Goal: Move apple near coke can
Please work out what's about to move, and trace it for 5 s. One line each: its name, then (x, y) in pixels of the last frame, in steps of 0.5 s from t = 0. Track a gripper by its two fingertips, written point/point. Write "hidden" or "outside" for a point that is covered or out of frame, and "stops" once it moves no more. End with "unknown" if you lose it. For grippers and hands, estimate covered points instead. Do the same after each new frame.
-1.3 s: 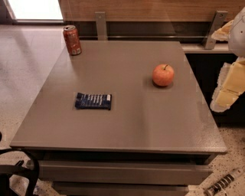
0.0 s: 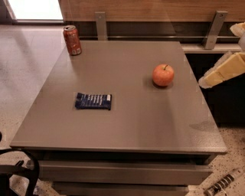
robot gripper: (201, 83)/(232, 29) (192, 74)/(227, 31) (188, 70)/(224, 30) (179, 72)/(211, 39) (170, 75)/(196, 46) (165, 79)/(190, 50) (160, 82)/(183, 54) (156, 84)/(175, 60) (154, 82)/(169, 64) (153, 80)/(166, 65) (154, 78)/(165, 64)

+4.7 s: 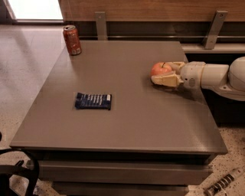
red apple: (162, 73) (161, 65) (160, 44) (146, 35) (129, 30) (117, 33) (106, 36) (100, 41) (97, 46) (96, 48) (95, 49)
robot gripper: (153, 79)/(165, 65) (153, 72)/(165, 57) (151, 52)/(163, 36) (137, 43)/(148, 27) (121, 37)/(131, 23) (109, 39)/(120, 26) (98, 42)/(108, 30) (93, 47)/(103, 35) (90, 51)/(100, 39) (89, 54)/(99, 41) (88, 55)/(98, 42)

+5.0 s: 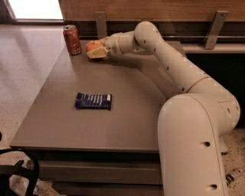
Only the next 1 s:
robot gripper: (88, 55)/(98, 42) (86, 57)/(99, 41) (84, 59)/(100, 39)

